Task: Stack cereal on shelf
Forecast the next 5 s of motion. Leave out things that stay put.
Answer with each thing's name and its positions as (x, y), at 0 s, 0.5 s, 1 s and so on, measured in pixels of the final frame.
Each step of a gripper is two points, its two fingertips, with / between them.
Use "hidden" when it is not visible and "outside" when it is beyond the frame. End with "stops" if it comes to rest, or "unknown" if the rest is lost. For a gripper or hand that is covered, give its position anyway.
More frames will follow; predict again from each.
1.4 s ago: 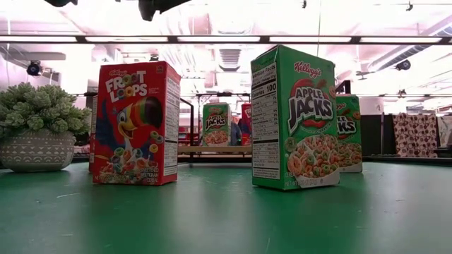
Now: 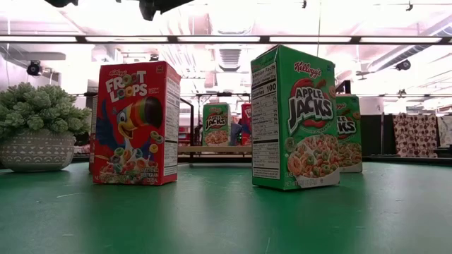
orange Mini Wheats box: hidden hidden hidden hidden hidden (342, 0) (308, 22) (294, 77) hidden hidden hidden
robot's right gripper: outside outside outside outside outside outside (310, 9)/(311, 14) (293, 61)/(293, 62) (294, 96)/(294, 98) (295, 109)/(295, 110) (294, 109)/(294, 111)

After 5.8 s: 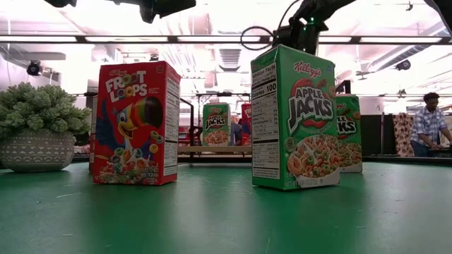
robot's left gripper: (195, 2)/outside (195, 4)/outside (195, 4)/outside (195, 4)/outside (195, 4)/outside (195, 5)/outside (195, 6)/outside (193, 13)/outside (173, 43)/(180, 32) (137, 71)/(146, 61) (138, 57)/(137, 40)
robot's right gripper: (292, 100)/(293, 103) (284, 100)/(284, 101) (304, 120)/(304, 120) (286, 118)/(286, 118) (279, 116)/(279, 116) (273, 96)/(273, 96) (262, 51)/(262, 51) (278, 42)/(278, 42) (284, 44)/(284, 44) (287, 39)/(287, 39) (291, 38)/(291, 38)

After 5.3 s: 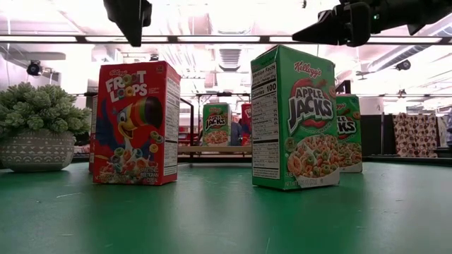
robot's left gripper: (137, 46)/(134, 22) (142, 42)/(141, 16) (151, 41)/(150, 16) (198, 18)/outside (214, 8)/outside (184, 7)/outside (168, 8)/outside (150, 37)/outside (152, 49)/(142, 22) (144, 74)/(130, 58) (147, 83)/(135, 69)

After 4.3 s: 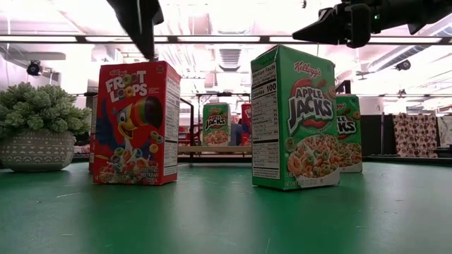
red Froot Loops box: (136, 123) (136, 123) (136, 123) (159, 84) (219, 76) (244, 92) (251, 107) (254, 118) stops
robot's left gripper: (149, 60)/(136, 39) (149, 79)/(137, 64) (143, 91)/(132, 80) (163, 58)/(156, 45) (220, 52)/(216, 49) (239, 64)/(240, 63) (246, 91)/(246, 92) (248, 98)/(249, 99) (246, 87)/(246, 88) (239, 88)/(238, 86) (234, 98)/(235, 98)
robot's right gripper: (292, 36)/(292, 36) (292, 36)/(292, 36) (292, 36)/(292, 36) (292, 36)/(292, 36) (292, 37)/(292, 37) (293, 39)/(292, 39) (293, 39)/(292, 39) (293, 43)/(293, 43) stops

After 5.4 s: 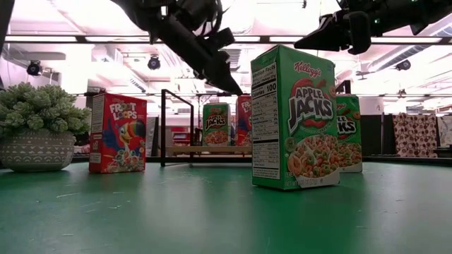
robot's left gripper: (236, 92)/(241, 93) (234, 103)/(239, 106) (238, 110)/(244, 112) (235, 109)/(242, 112) (238, 105)/(245, 107) (239, 102)/(246, 104) (241, 101)/(249, 102) (234, 87)/(241, 87) (173, 56)/(173, 52) (129, 79)/(125, 78) (123, 88)/(114, 88)

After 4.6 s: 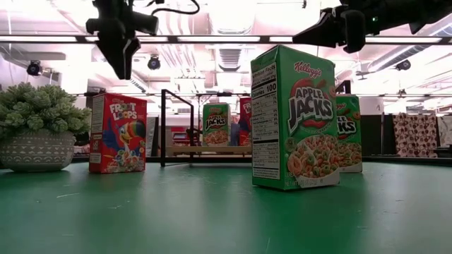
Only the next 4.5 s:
orange Mini Wheats box: hidden hidden hidden hidden hidden hidden hidden (175, 45) (218, 57) (210, 134)
robot's left gripper: (128, 80)/(123, 80) (122, 94)/(113, 93) (120, 109)/(113, 109) (118, 117)/(111, 117) (118, 117)/(112, 117) (120, 114)/(115, 114) (125, 83)/(122, 80) (178, 27)/(177, 20) (223, 20)/(226, 13) (245, 39)/(249, 34)
robot's right gripper: (291, 40)/(291, 40) (291, 39)/(291, 39) (291, 39)/(291, 39) (291, 39)/(291, 39) (291, 39)/(291, 39) (291, 39)/(291, 39) (291, 40)/(291, 40) (306, 23)/(306, 23) (318, 13)/(318, 13) (319, 11)/(319, 11)

